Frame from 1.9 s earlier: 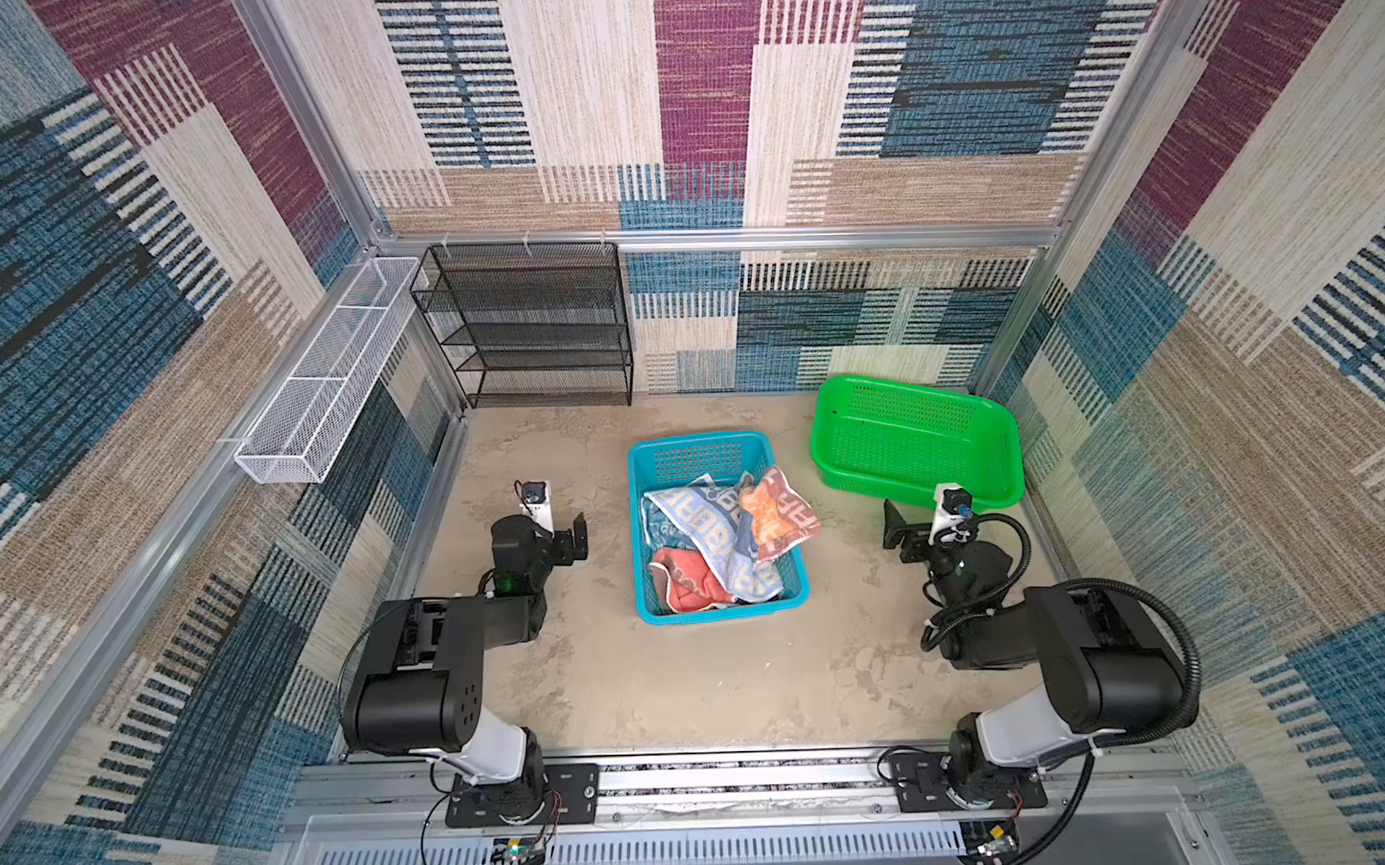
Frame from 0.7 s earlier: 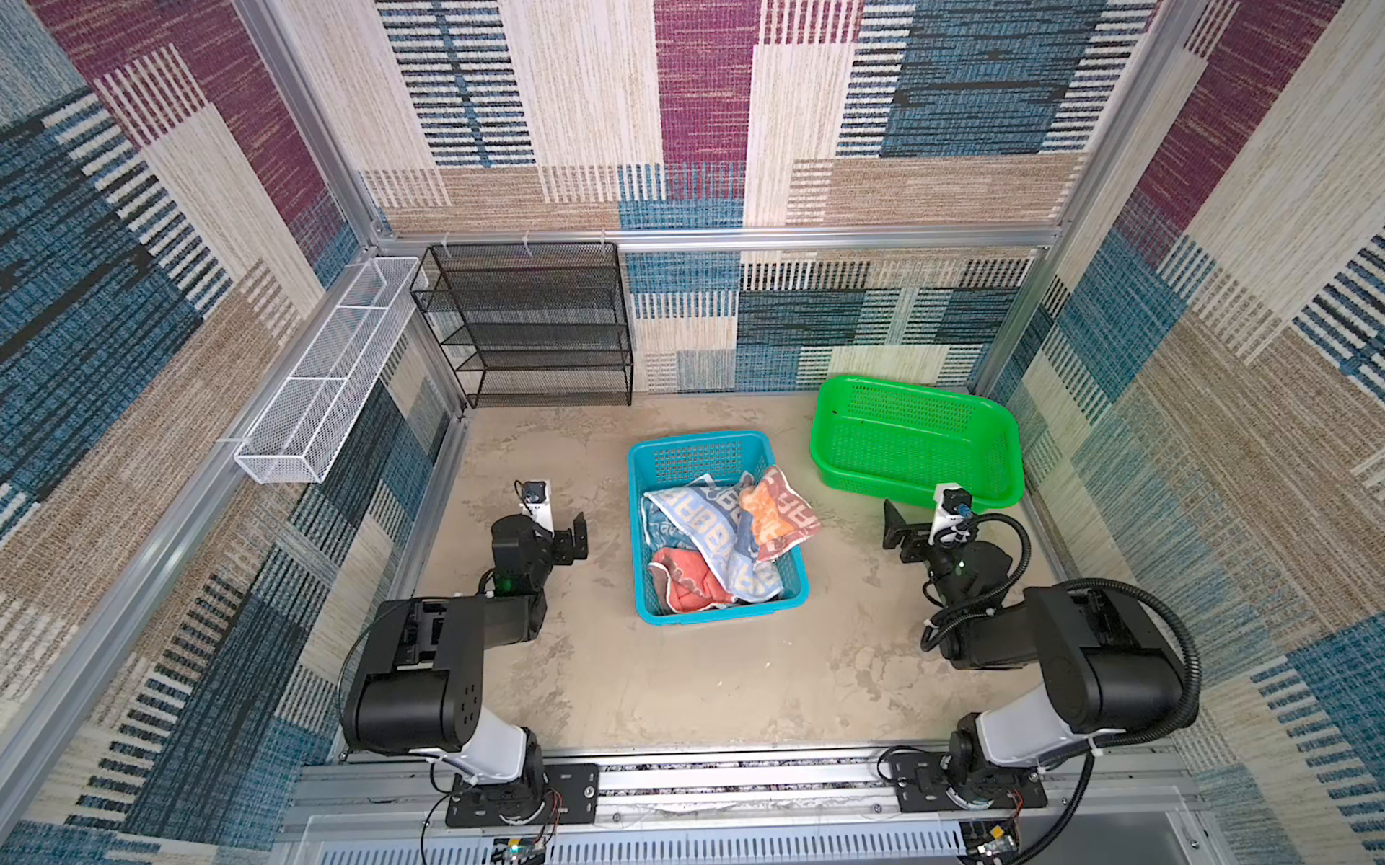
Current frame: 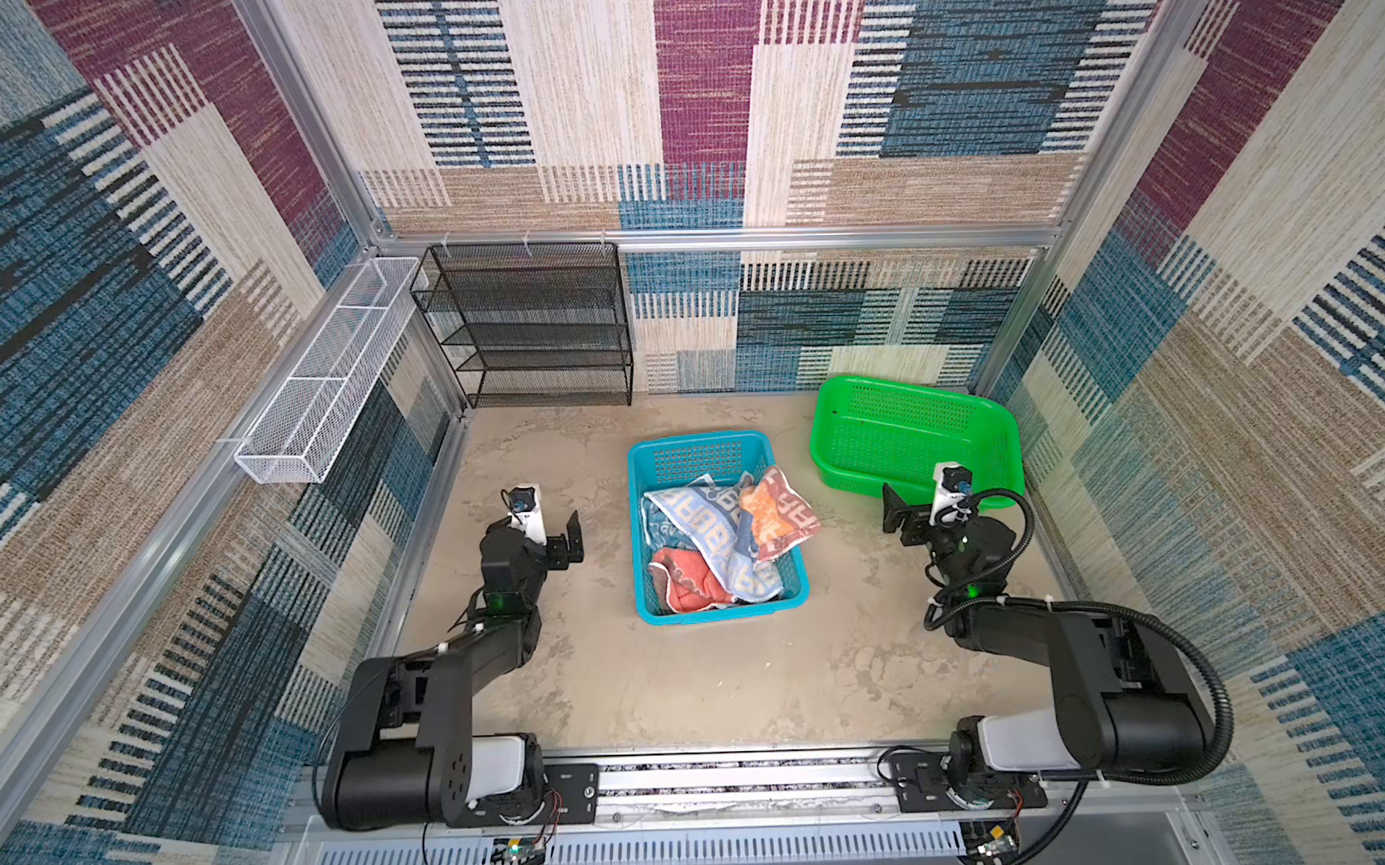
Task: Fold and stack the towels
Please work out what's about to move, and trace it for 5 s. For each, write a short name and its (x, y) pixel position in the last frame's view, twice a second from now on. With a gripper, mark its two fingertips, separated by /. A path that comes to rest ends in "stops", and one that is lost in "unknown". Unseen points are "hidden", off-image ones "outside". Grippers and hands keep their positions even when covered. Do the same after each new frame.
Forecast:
blue plastic basket: (716, 525) (716, 525) (716, 525) (716, 525) (716, 525) (669, 507) (614, 485) (568, 480) (545, 489) stops
rabbit lettered towel: (736, 528) (736, 528) (736, 528) (736, 528) (743, 519) (767, 516) (794, 515) (781, 515) (768, 520) (759, 537) (765, 543)
red towel: (692, 580) (692, 580) (692, 580) (692, 580) (698, 578) (660, 553) (615, 524) (576, 517) (550, 529) (540, 532) (539, 532)
blue patterned towel: (692, 519) (692, 519) (692, 519) (692, 519) (692, 521) (652, 500) (604, 475) (565, 469) (545, 476) stops
robot's left gripper: (519, 515)/(575, 515) (520, 523)/(573, 504) (602, 551)/(647, 536) (620, 557)/(655, 546) (638, 560)/(645, 558) (583, 525)/(591, 523) (528, 511)/(536, 509) (490, 517)/(500, 515) (449, 500)/(493, 489) (624, 513)/(666, 513) (683, 544)/(720, 554)
robot's right gripper: (887, 486)/(940, 481) (861, 477)/(913, 473) (769, 490)/(812, 479) (723, 511)/(754, 503) (749, 492)/(751, 491) (803, 442)/(805, 441) (812, 455)/(815, 455) (781, 472)/(783, 471) (766, 478)/(768, 477) (748, 499)/(755, 496) (745, 497)/(793, 484)

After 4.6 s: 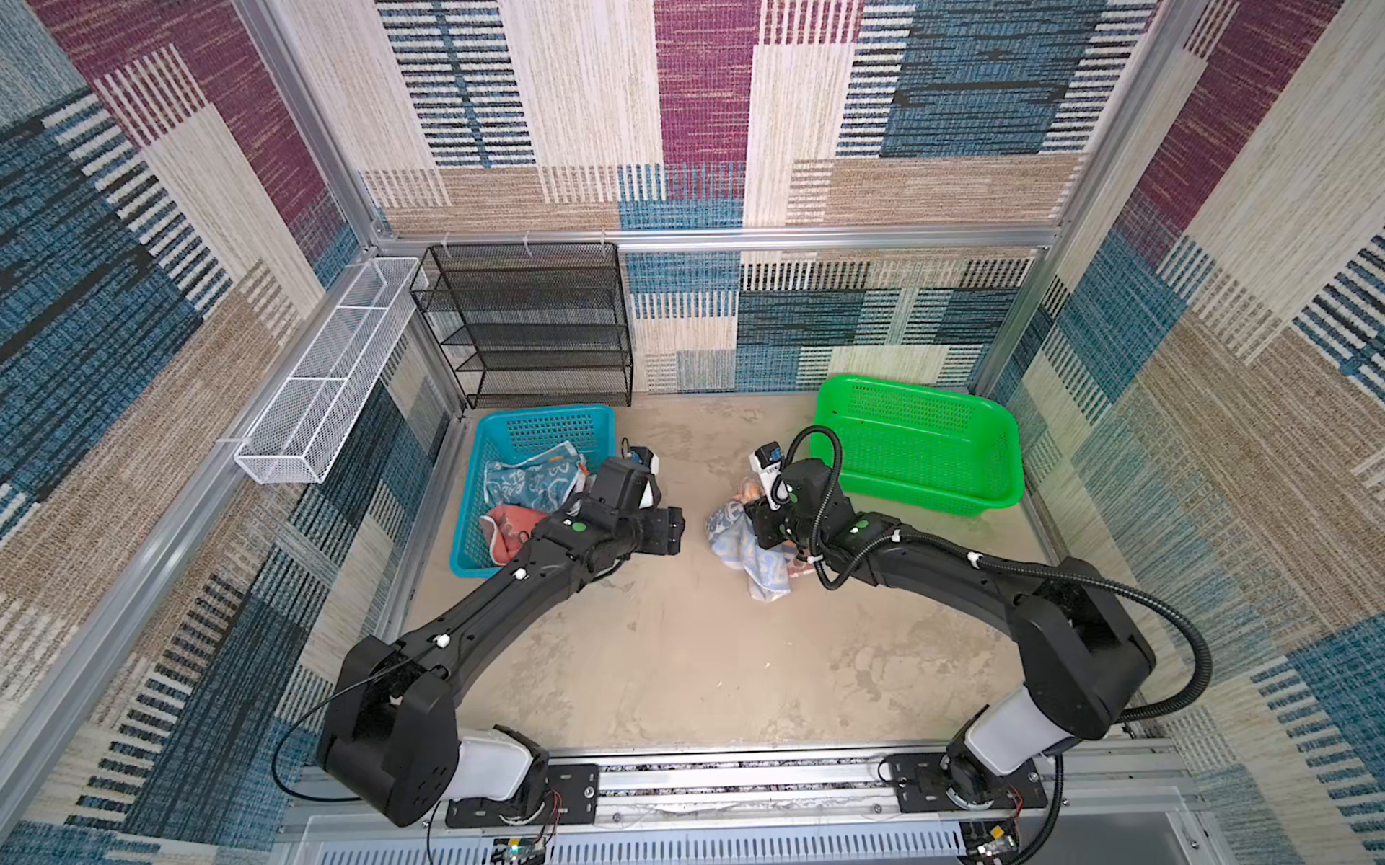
rabbit lettered towel: (757, 541) (767, 544) (776, 547) (777, 547) (772, 545) (764, 538) (756, 527) (732, 513) (719, 507) (712, 502) (691, 483)
robot's left gripper: (642, 521)/(683, 524) (696, 547)/(731, 559) (707, 564)/(740, 580) (705, 565)/(727, 573) (704, 561)/(707, 562) (705, 520)/(708, 521) (711, 482)/(714, 483) (693, 465)/(697, 466) (686, 461)/(689, 461) (677, 441)/(680, 442) (648, 381)/(652, 382)
robot's right gripper: (746, 507)/(756, 503) (754, 490)/(806, 478) (788, 513)/(842, 505) (788, 513)/(841, 505) (797, 516)/(849, 511) (785, 543)/(824, 530) (747, 573)/(785, 547) (774, 547)/(815, 540) (740, 567)/(775, 549) (781, 552)/(782, 552) (749, 531)/(749, 531)

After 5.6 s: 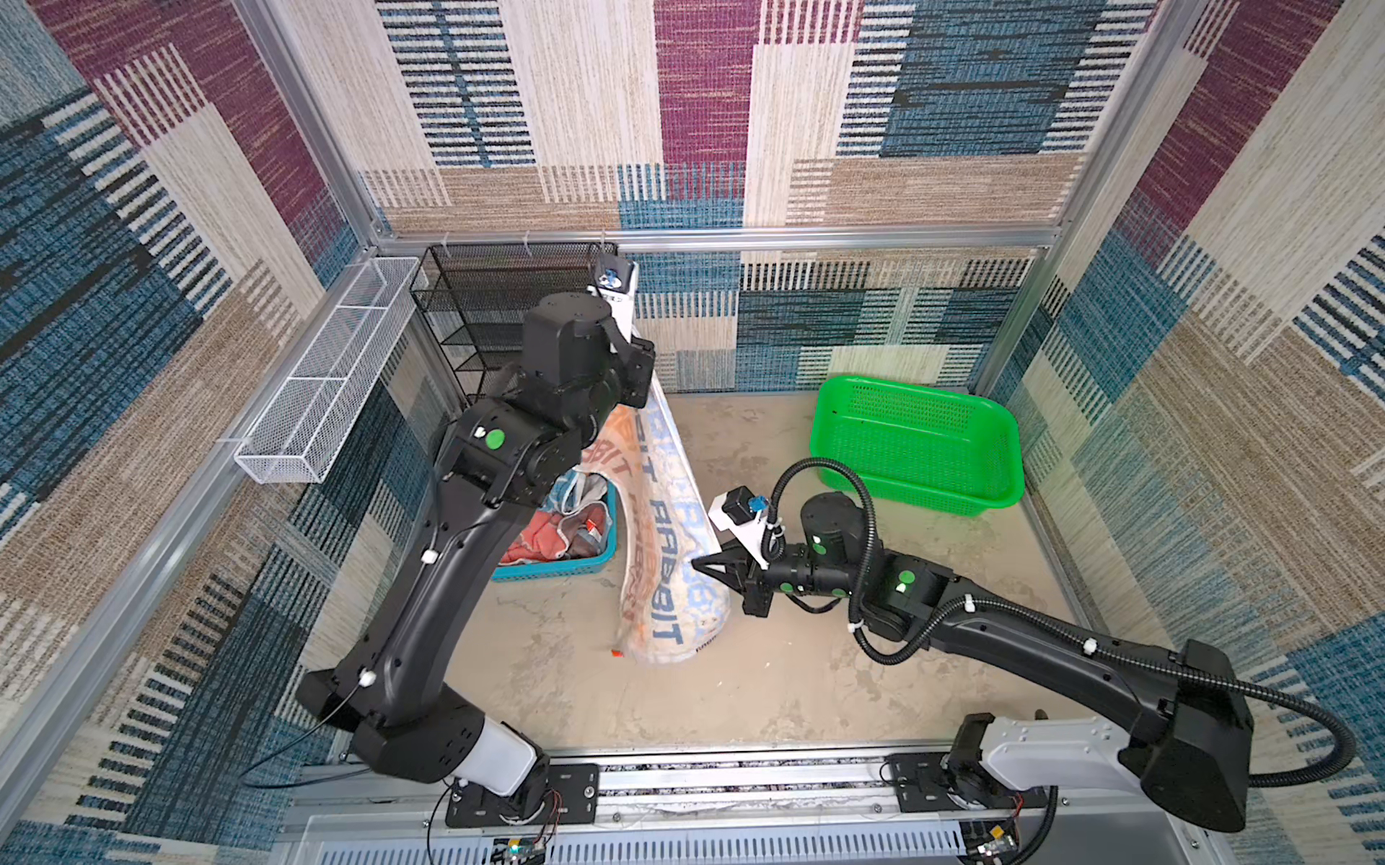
rabbit lettered towel: (660, 530) (703, 555) (733, 563) (740, 572) (747, 580) (747, 582) (747, 583) (747, 583) (746, 577) (747, 570) (753, 566)
robot's left gripper: (625, 334)/(629, 335) (720, 421)/(723, 423) (745, 443)/(747, 444) (747, 473)/(750, 474) (750, 479)/(753, 480) (755, 488)/(758, 489) (762, 509)/(765, 510) (769, 521)/(793, 534) (683, 486)/(722, 499) (662, 475)/(702, 484) (663, 475)/(702, 483)
robot's right gripper: (694, 565)/(694, 564) (761, 583)/(762, 583) (796, 583)/(798, 582) (773, 545)/(813, 536) (772, 518)/(806, 502) (766, 492)/(787, 478) (774, 514)/(797, 503) (809, 516)/(842, 509) (778, 531)/(805, 509) (783, 555)/(801, 537) (788, 546)/(807, 528)

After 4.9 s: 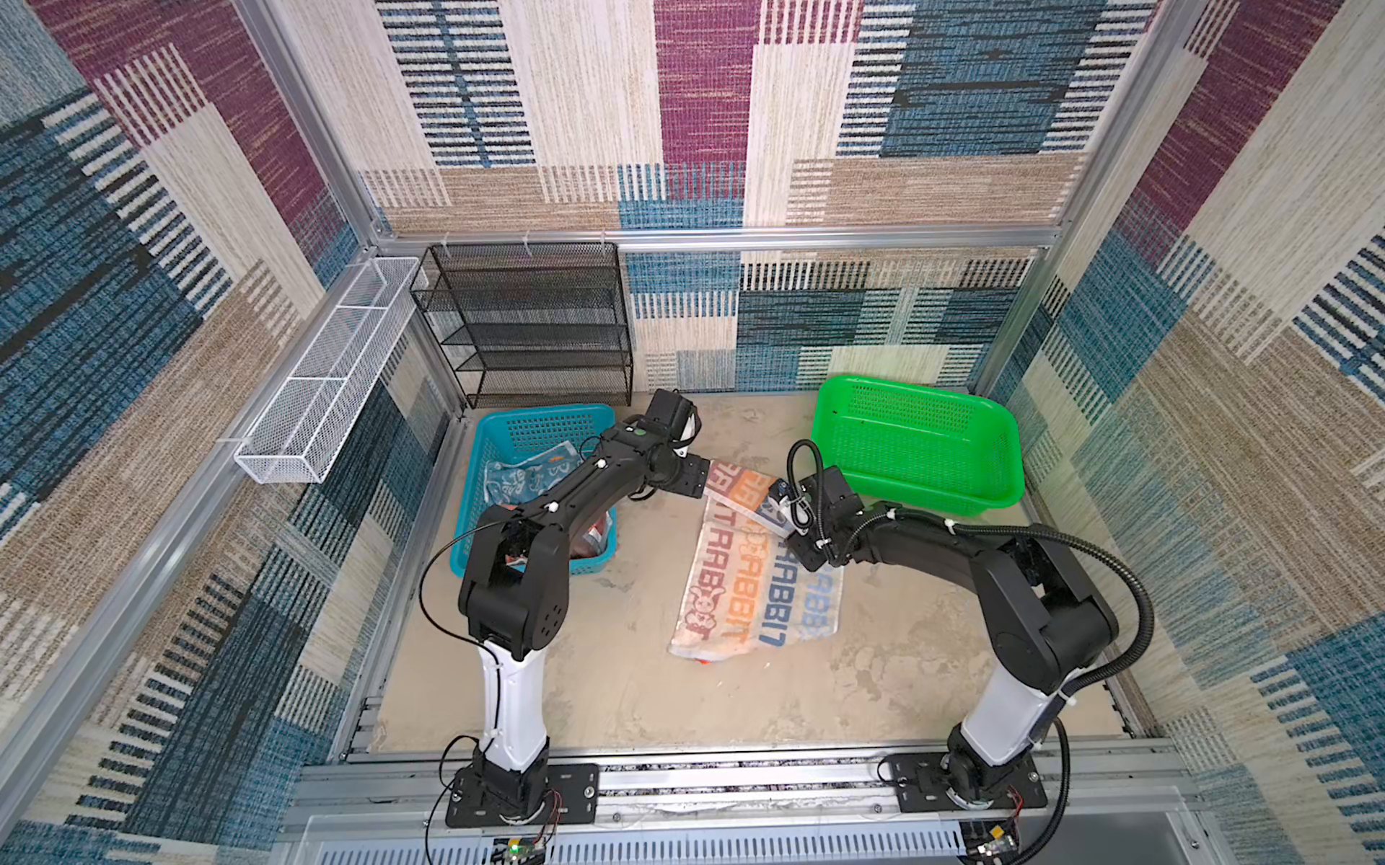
robot's left gripper: (663, 474)/(703, 482) (664, 489)/(702, 498) (664, 486)/(703, 495) (669, 479)/(708, 487) (689, 484)/(720, 491) (700, 490)/(720, 493) (690, 481)/(718, 486) (698, 486)/(713, 488) (701, 491)/(704, 492) (697, 486)/(700, 486) (706, 478)/(709, 478)
robot's right gripper: (791, 549)/(809, 532) (796, 539)/(811, 527) (801, 541)/(805, 537) (794, 535)/(796, 534) (795, 548)/(797, 547) (793, 548)/(795, 546) (793, 550)/(795, 548) (791, 547)/(793, 546) (787, 544)/(791, 541) (782, 539)/(789, 534) (749, 529)/(774, 508)

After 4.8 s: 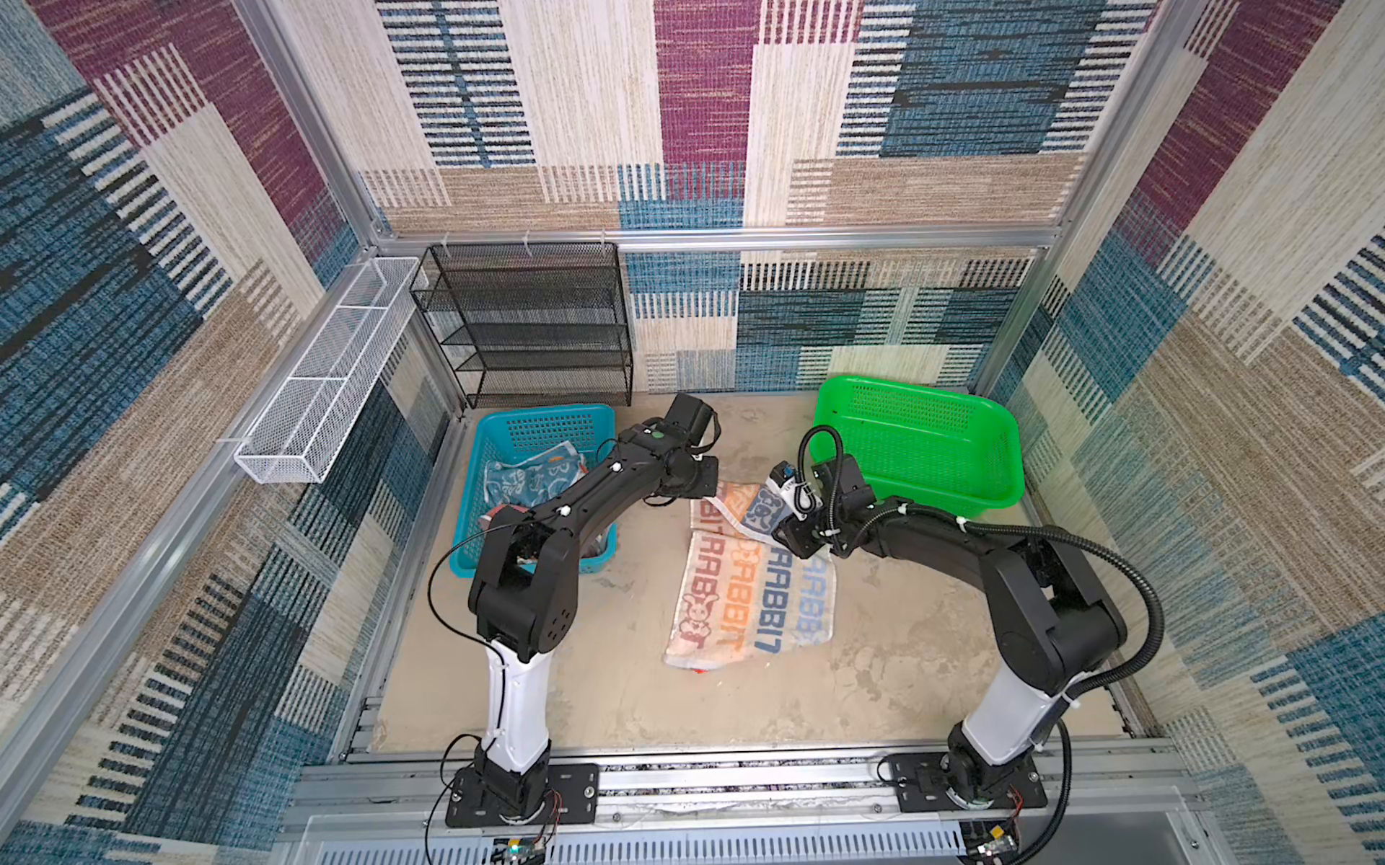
rabbit lettered towel: (749, 577) (747, 577) (746, 577) (745, 577) (738, 567) (734, 545) (732, 535) (730, 535) (728, 536) (727, 542) (727, 551)
robot's left gripper: (701, 487)/(704, 487) (708, 482)/(711, 481) (700, 483)/(702, 483) (687, 476)/(690, 476) (673, 464)/(676, 463) (656, 435)/(659, 434) (643, 444)/(646, 444) (622, 439)/(625, 439) (632, 429)/(635, 429) (653, 432)/(656, 432) (660, 445)/(663, 445)
robot's right gripper: (773, 535)/(787, 524) (718, 522)/(753, 500) (754, 518)/(782, 508) (793, 521)/(803, 517) (785, 491)/(787, 490) (788, 435)/(789, 434) (786, 456)/(787, 455) (805, 456)/(805, 454) (801, 439)/(802, 438) (792, 443)/(793, 442) (782, 463)/(783, 463)

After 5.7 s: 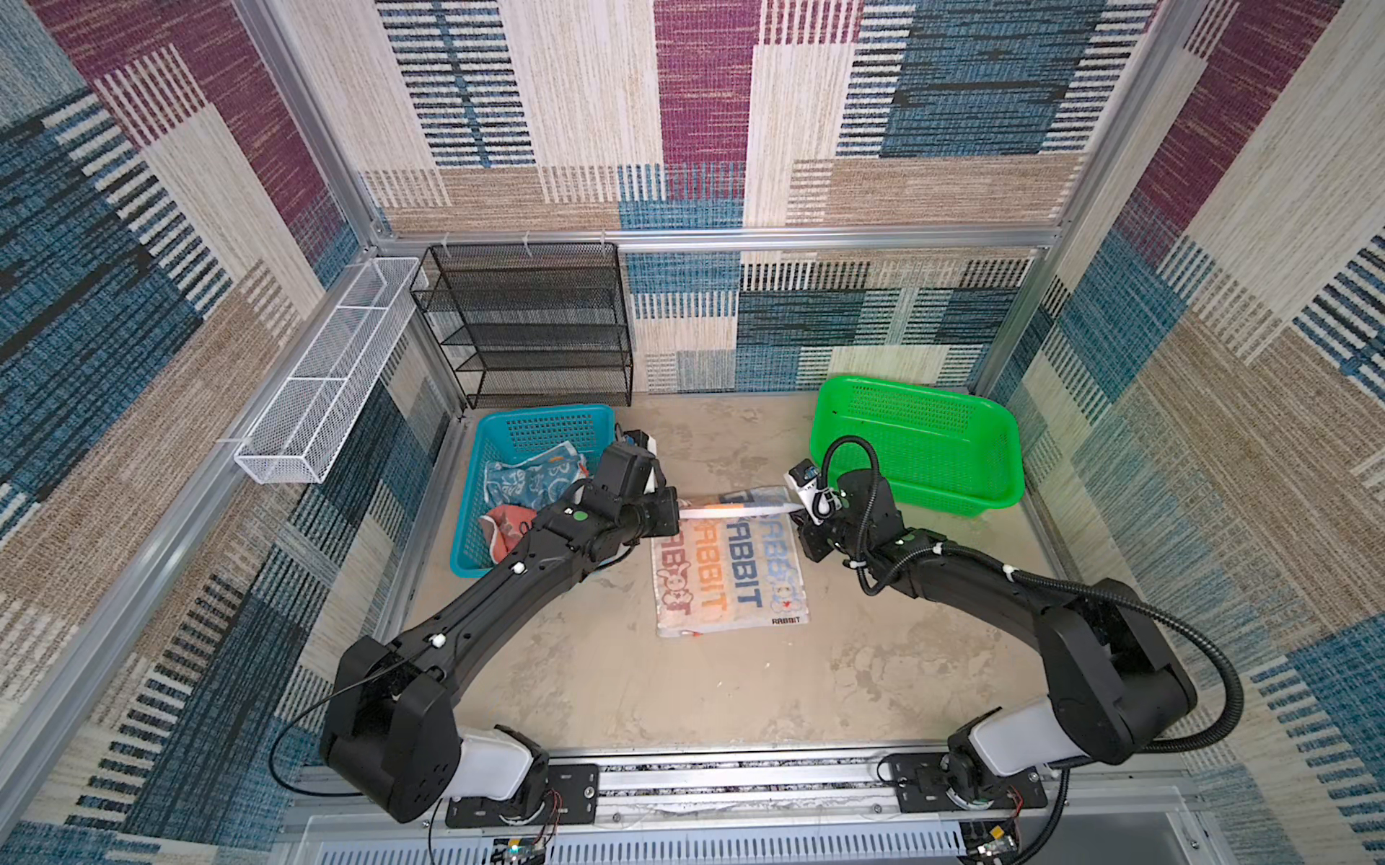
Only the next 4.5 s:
robot's left gripper: (668, 506)/(670, 506) (669, 551)/(671, 551) (664, 574)/(667, 574) (663, 602)/(666, 602) (630, 598)/(674, 595) (648, 532)/(688, 531) (651, 514)/(681, 511) (659, 519)/(669, 518) stops
robot's right gripper: (794, 514)/(795, 513) (794, 551)/(795, 550) (797, 597)/(811, 592) (790, 575)/(818, 567) (791, 558)/(820, 556) (789, 518)/(817, 519) (785, 516)/(813, 517) (784, 510)/(810, 510) (778, 507)/(797, 508) (782, 515)/(784, 515)

